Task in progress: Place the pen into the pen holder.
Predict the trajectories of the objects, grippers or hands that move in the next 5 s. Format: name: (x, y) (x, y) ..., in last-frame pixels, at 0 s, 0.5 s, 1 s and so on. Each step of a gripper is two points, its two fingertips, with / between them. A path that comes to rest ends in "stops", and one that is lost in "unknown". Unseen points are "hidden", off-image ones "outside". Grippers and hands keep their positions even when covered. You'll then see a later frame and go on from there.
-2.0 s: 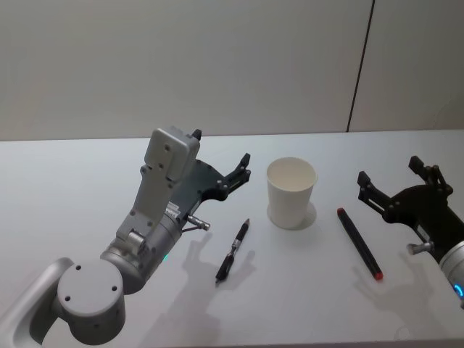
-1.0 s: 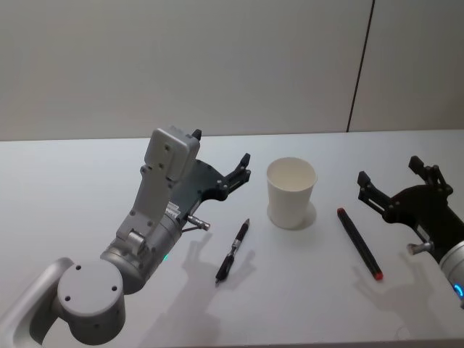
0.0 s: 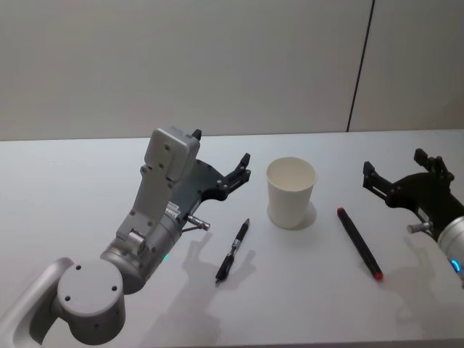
black marker with red ends: (360, 244) (360, 244) (360, 244) (360, 244) (360, 244) (360, 244) (360, 244) (360, 237) (362, 206) (366, 173) (360, 136)
robot's right gripper: (366, 167)/(414, 154) (354, 184)/(399, 171) (345, 206)/(388, 194) (342, 224)/(383, 214) (340, 236)/(378, 226) (347, 243)/(367, 237) (353, 243)/(361, 241) (354, 234)/(361, 232) (357, 204)/(365, 201) (360, 169)/(368, 167) (351, 134)/(360, 131)

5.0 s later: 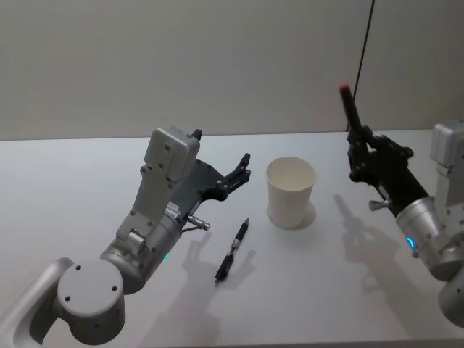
black marker with red ends: (360, 136) (336, 115) (318, 120) (300, 126) (285, 144) (282, 187) stops
robot's right gripper: (351, 134)/(360, 131) (328, 116)/(336, 112) (309, 121)/(317, 118) (289, 128)/(297, 124) (277, 130)/(285, 126) (263, 132)/(287, 121) (259, 131)/(296, 114) (280, 115)/(320, 101) (317, 108)/(361, 100) (357, 121)/(403, 116) (381, 138)/(429, 135)

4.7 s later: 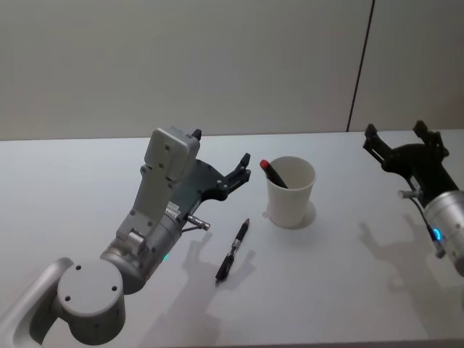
robot's left gripper: (197, 135)/(243, 158) (197, 135)/(243, 158) (196, 137)/(242, 161) (191, 161)/(236, 180) (189, 192)/(232, 206) (196, 226)/(236, 237) (202, 247)/(241, 260) (203, 248)/(241, 262) (211, 250)/(236, 261) (219, 256)/(232, 263) (219, 257)/(226, 262)
robot's right gripper: (369, 130)/(415, 125) (385, 141)/(433, 137) (389, 145)/(438, 141) stops

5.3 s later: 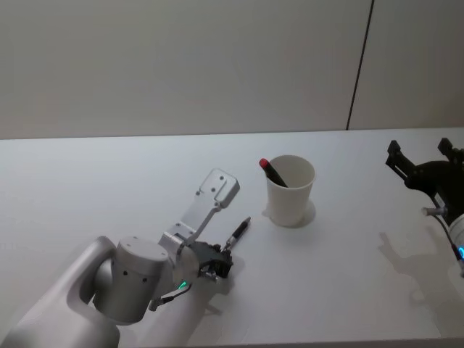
black and silver ballpoint pen: (228, 246) (216, 210) (205, 174) (208, 143) (233, 120) (269, 115) (308, 126) (334, 137) (343, 140) (346, 141) (347, 141)
robot's left gripper: (217, 252)/(224, 256) (207, 222)/(215, 226) (190, 184)/(198, 188) (189, 150)/(197, 154) (213, 131)/(222, 137) (248, 127)/(256, 134) (288, 135)/(295, 144) (312, 143)/(317, 153) (319, 146)/(324, 156) stops
robot's right gripper: (391, 146)/(440, 142) (391, 146)/(440, 142) (391, 146)/(440, 142) (391, 146)/(440, 142) (391, 146)/(440, 142) (391, 146)/(440, 142) (391, 146)/(440, 142) (391, 146)/(440, 142) (386, 144)/(434, 137) (384, 144)/(428, 132) (395, 148)/(433, 129)

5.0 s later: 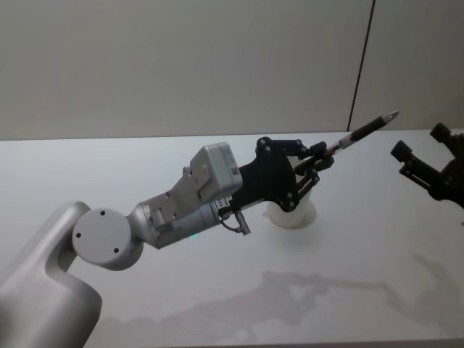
black and silver ballpoint pen: (347, 141) (347, 141) (347, 141) (347, 141) (347, 141) (347, 141) (347, 141) (346, 141) (346, 139) (348, 136) (357, 131)
robot's left gripper: (321, 147)/(327, 157) (321, 147)/(327, 158) (321, 147)/(327, 158) (321, 147)/(327, 158) (321, 147)/(327, 158) (321, 147)/(327, 158) (321, 147)/(327, 158) (321, 147)/(327, 158) (321, 146)/(328, 158) (317, 133)/(336, 170) (312, 125)/(339, 179)
robot's right gripper: (395, 148)/(433, 129) (408, 156)/(437, 132) (415, 161)/(435, 132) (399, 156)/(418, 128) (378, 151)/(399, 125) (359, 146)/(382, 122) (351, 134)/(365, 122) (354, 129)/(357, 126) (353, 126)/(357, 123) (355, 122)/(358, 119) (364, 116)/(368, 114)

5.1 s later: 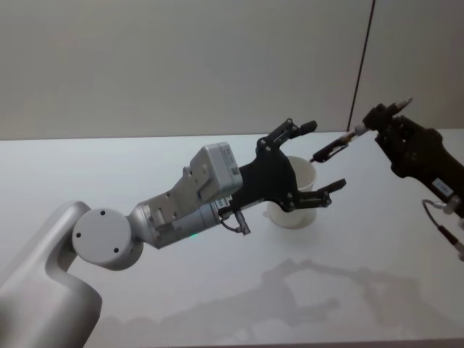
black and silver ballpoint pen: (360, 130) (382, 127) (379, 129) (366, 127) (351, 126) (336, 127) (321, 130) (312, 135) (305, 141) (300, 156) (296, 173)
robot's right gripper: (368, 115)/(373, 112) (389, 113)/(394, 110) (383, 117)/(389, 114) (369, 117)/(375, 114) (353, 115)/(359, 112) (332, 118)/(338, 115) (318, 120)/(324, 117) (309, 125)/(315, 122) (303, 131)/(308, 127) (295, 135)/(314, 125) (292, 138)/(329, 118)

